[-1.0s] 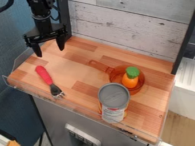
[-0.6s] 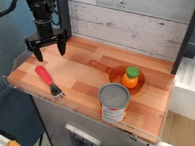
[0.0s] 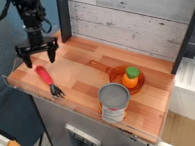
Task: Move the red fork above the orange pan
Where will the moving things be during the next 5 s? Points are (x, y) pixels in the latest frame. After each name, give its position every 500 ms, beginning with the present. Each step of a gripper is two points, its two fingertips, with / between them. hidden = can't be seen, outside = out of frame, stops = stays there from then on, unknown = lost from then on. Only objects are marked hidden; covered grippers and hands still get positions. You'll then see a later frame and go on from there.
red-handled fork: (50, 82) (50, 82) (50, 82) (50, 80) (49, 71) (64, 52) (94, 37) (116, 45) (129, 55) (130, 59) (130, 61)
black robot gripper: (30, 67)/(52, 62) (29, 76)/(50, 72) (36, 78)/(51, 75) (39, 77)/(51, 74) (36, 69)/(48, 66) (49, 53)/(59, 48) (79, 40)/(86, 35) (101, 47)/(107, 42) (115, 57)/(121, 52) (116, 62)/(122, 56) (116, 65)/(123, 59)

